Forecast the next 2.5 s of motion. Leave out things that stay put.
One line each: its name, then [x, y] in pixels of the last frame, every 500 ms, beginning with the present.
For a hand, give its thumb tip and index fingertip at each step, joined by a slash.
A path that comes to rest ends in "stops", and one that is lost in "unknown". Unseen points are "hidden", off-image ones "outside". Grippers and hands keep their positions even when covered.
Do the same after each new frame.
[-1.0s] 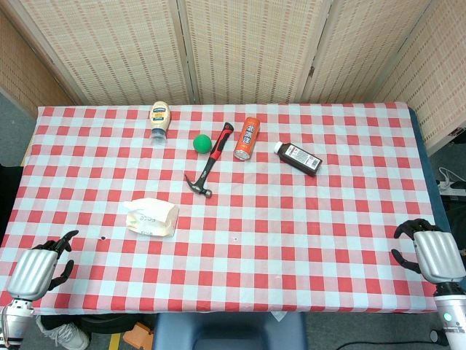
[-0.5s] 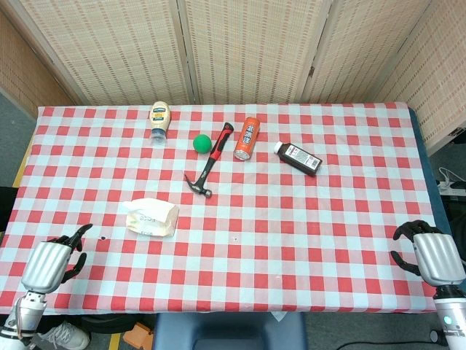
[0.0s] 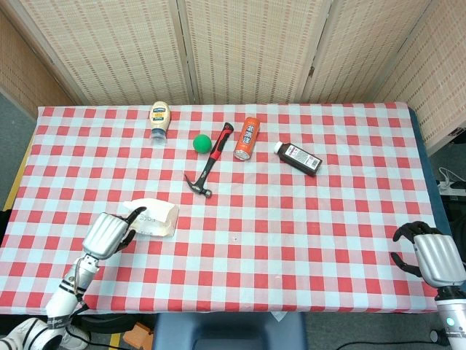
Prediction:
white tissue sheet: [149, 207] [149, 207] [148, 206] [127, 211] [83, 221] [48, 225]
left robot hand: [134, 230]/[146, 208] [153, 222]/[162, 204] [153, 216]/[156, 207] [122, 217]/[124, 210] [77, 225]/[79, 218] [60, 229]/[60, 222]

